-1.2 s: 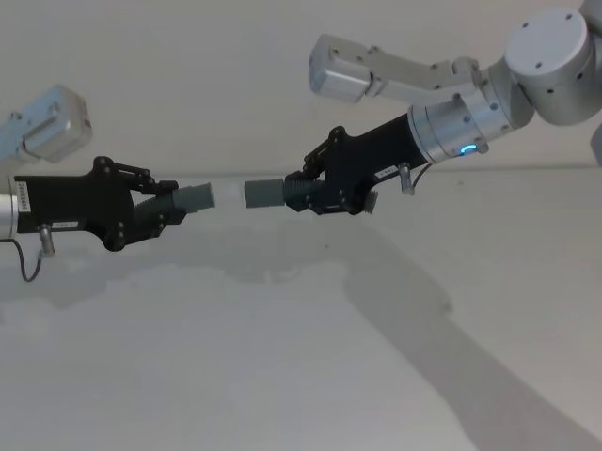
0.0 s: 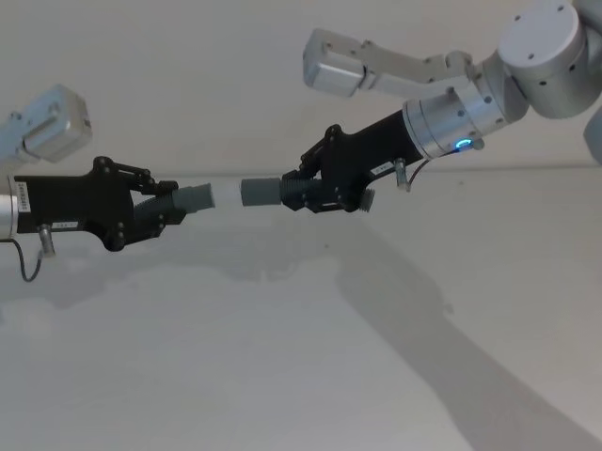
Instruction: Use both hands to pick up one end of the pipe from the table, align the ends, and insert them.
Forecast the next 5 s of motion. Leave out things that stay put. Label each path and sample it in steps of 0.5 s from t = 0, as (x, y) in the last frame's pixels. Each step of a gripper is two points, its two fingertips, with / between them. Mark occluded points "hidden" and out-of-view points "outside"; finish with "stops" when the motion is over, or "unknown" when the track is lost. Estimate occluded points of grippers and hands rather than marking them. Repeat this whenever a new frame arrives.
gray corrugated pipe: (306, 194) (305, 192) (304, 191) (305, 189) (307, 185) (306, 187) (303, 190) (302, 188) (301, 185) (305, 180) (309, 182)
robot's right gripper: (285, 202)/(284, 185) (284, 197)/(283, 180) (283, 198)/(281, 181) (283, 197)/(282, 180) (286, 193)/(285, 176) (285, 196)/(284, 179) (282, 199)/(281, 182) (280, 197)/(279, 181) (280, 192)/(279, 176) (285, 186)/(284, 170) (287, 190)/(286, 174)

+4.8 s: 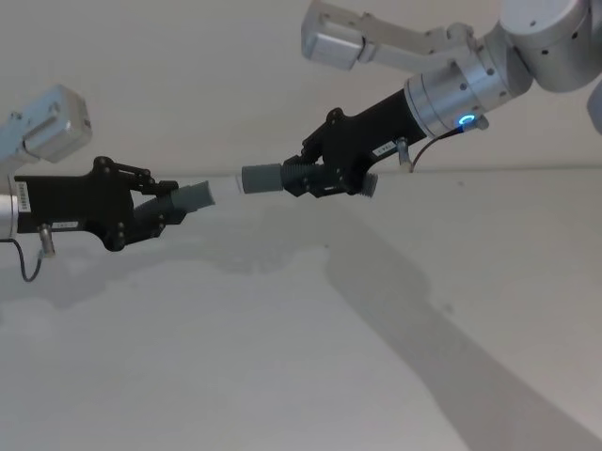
robot's right gripper: (287, 187)/(286, 171) (287, 194)/(286, 178) (283, 197)/(282, 181) (281, 198)/(280, 182) (283, 195)/(281, 179) (284, 192)/(282, 177) (282, 194)/(280, 179) stops

